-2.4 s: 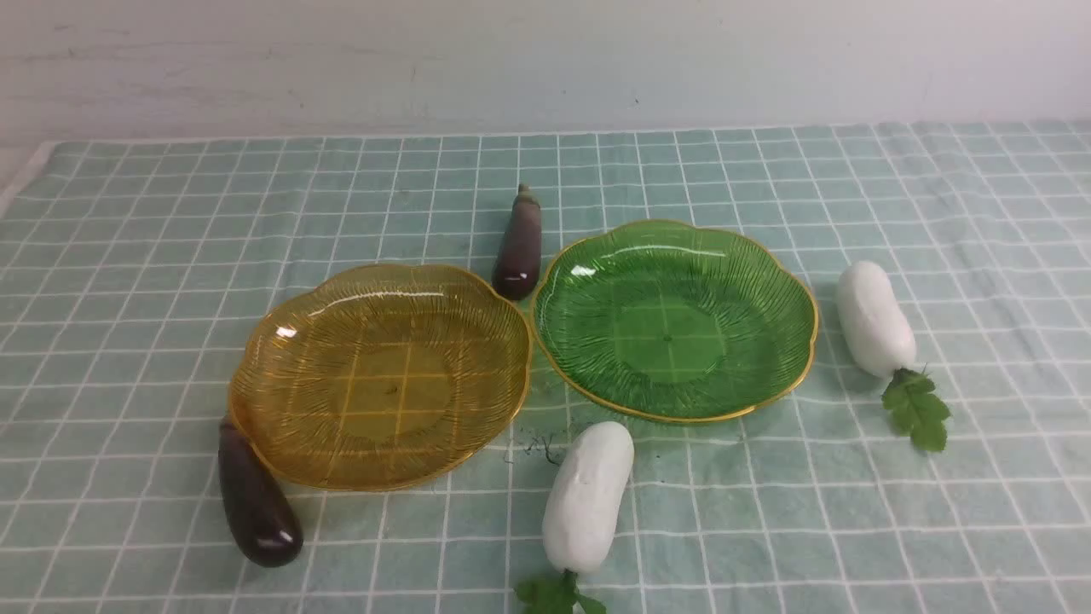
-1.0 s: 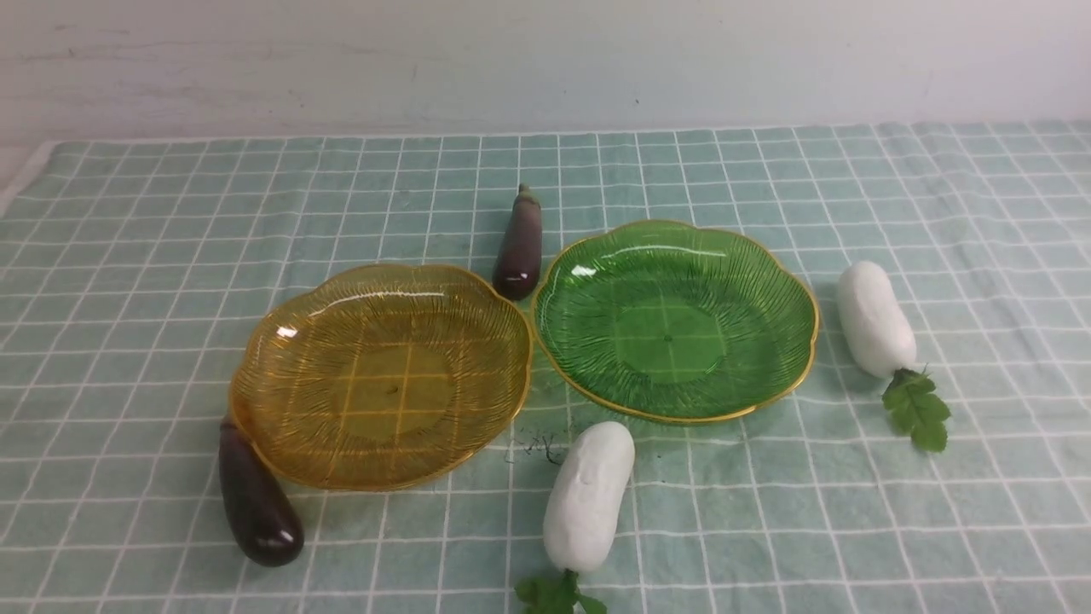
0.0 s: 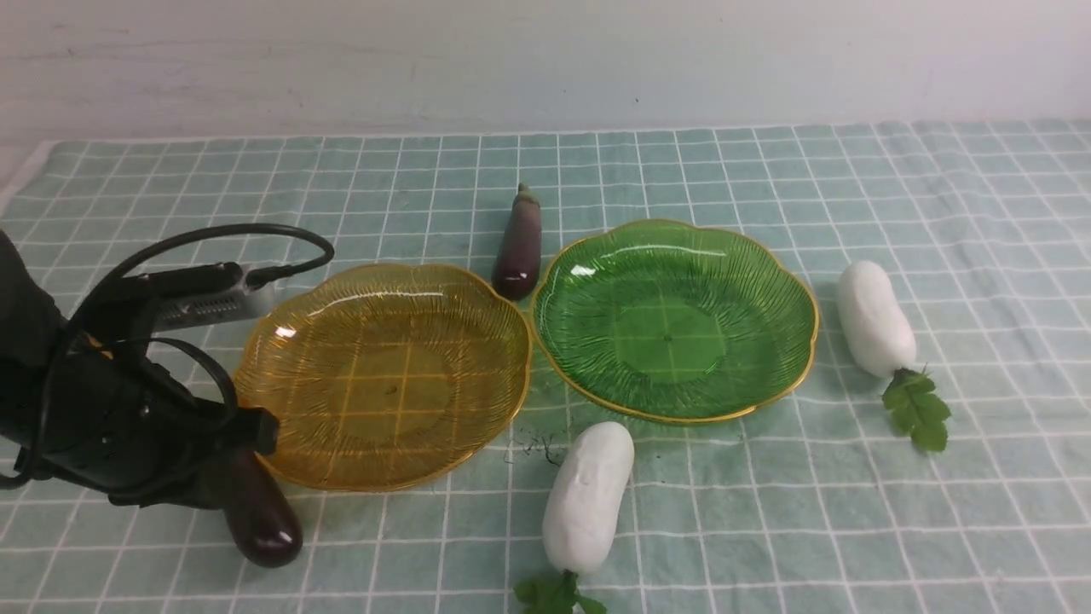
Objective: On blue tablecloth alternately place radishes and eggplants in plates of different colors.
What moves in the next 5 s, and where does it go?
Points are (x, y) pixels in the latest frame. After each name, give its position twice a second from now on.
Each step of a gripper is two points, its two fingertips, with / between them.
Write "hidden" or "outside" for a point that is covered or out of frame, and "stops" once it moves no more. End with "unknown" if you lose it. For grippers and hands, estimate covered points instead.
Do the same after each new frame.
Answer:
dark purple eggplant: (256, 496) (256, 496) (252, 471) (231, 343) (305, 346) (337, 386) (350, 387) (395, 384) (394, 384) (392, 384) (371, 387)
purple eggplant with green stem: (518, 247) (518, 247) (518, 247) (518, 247) (518, 247) (518, 247) (518, 247) (518, 247) (442, 169) (365, 90) (288, 299)
robot's left gripper: (226, 495)/(228, 495) (214, 523)/(290, 512) (234, 545)/(290, 536) (88, 495)/(159, 490) (325, 369)/(377, 379) (348, 286)/(426, 293) (496, 184)/(501, 184) (490, 233)/(543, 232) (510, 245)/(544, 243) (354, 92)/(401, 97) (246, 303)/(298, 305)
robot's right gripper: outside (1076, 438)/(1076, 438) (1075, 437)/(1075, 437) (1075, 436)/(1075, 436) (1073, 435)/(1073, 435) (1071, 436)/(1071, 436) (1061, 458)/(1061, 458) (1060, 460)/(1060, 460) (1057, 467)/(1057, 467) (1050, 486)/(1050, 486) (1025, 437)/(1025, 437)

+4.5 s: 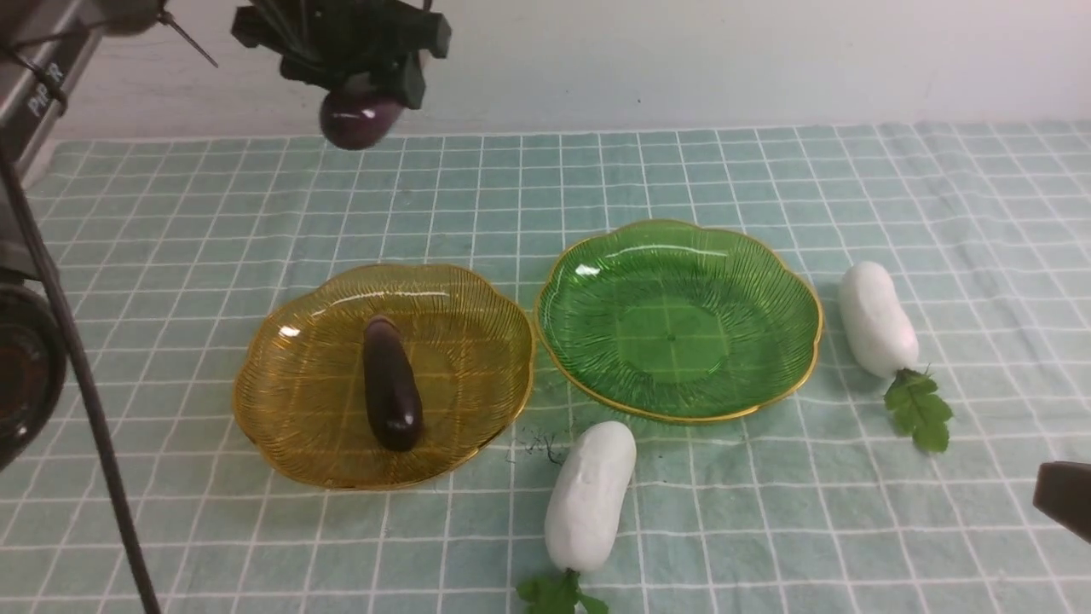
dark purple eggplant: (392, 384) (371, 387) (365, 387) (392, 383) (408, 380) stops
purple eggplant with green stem: (365, 90) (288, 299) (301, 367) (334, 393) (345, 394) stops
white radish with leaves: (585, 510) (585, 510) (585, 510) (585, 510) (585, 510) (589, 517) (608, 536) (660, 402) (638, 305) (639, 298) (654, 319)
robot's left gripper: (354, 92)/(401, 97) (246, 303)/(298, 305) (314, 371)/(359, 373) (272, 390)/(357, 391) (264, 319)/(266, 319) (214, 425)/(214, 425) (214, 427)/(214, 427) (225, 428)/(225, 428) (226, 436)/(226, 436) (222, 452)/(222, 452) (223, 449)/(223, 449)
robot's right gripper: (1050, 486)/(1050, 486) (1025, 437)/(1025, 437) (978, 457)/(978, 457) (847, 451)/(853, 450) (639, 476)/(704, 467) (545, 487)/(636, 485) (579, 542)/(638, 539) (670, 328)/(730, 327) (616, 285)/(674, 291) (712, 173)/(754, 169) (874, 273)/(918, 272)

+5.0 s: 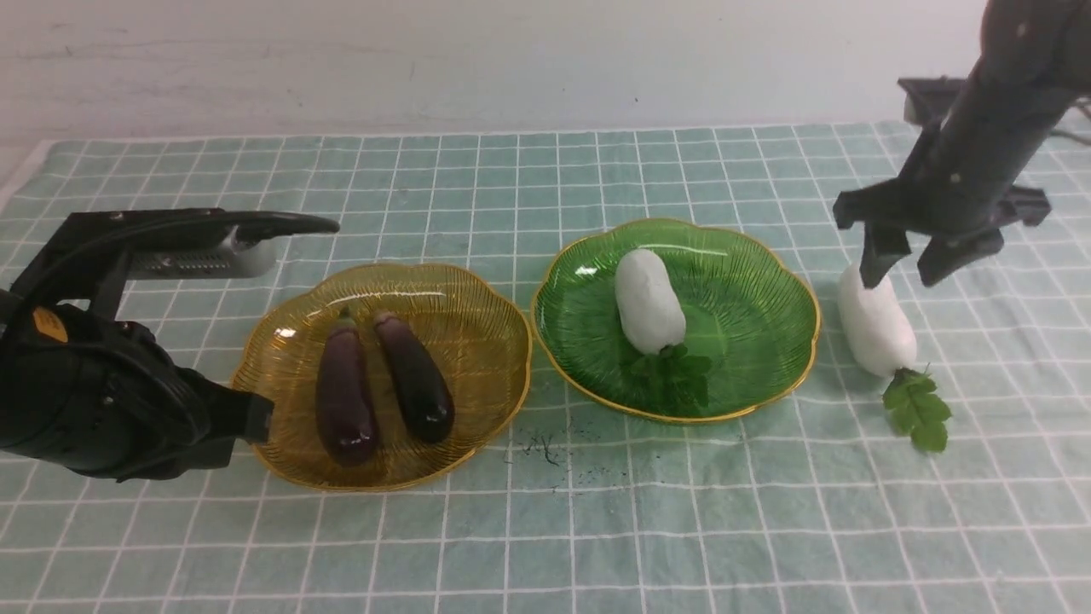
white radish with leaves: (885, 339) (866, 306) (833, 264) (746, 325) (735, 339) stops
robot's left gripper: (223, 449)/(223, 449) (222, 454)/(222, 454) (220, 461)/(220, 461) (220, 462)/(220, 462) (236, 446)/(236, 446) (134, 394)/(134, 394) (116, 448)/(116, 448) (104, 536)/(104, 536) (77, 511)/(77, 511) (75, 612)/(75, 612) outside
robot's right gripper: (870, 282)/(919, 280) (849, 355)/(905, 353) (778, 256)/(834, 262) (711, 314)/(775, 321) (934, 35)/(941, 35) outside outside stops

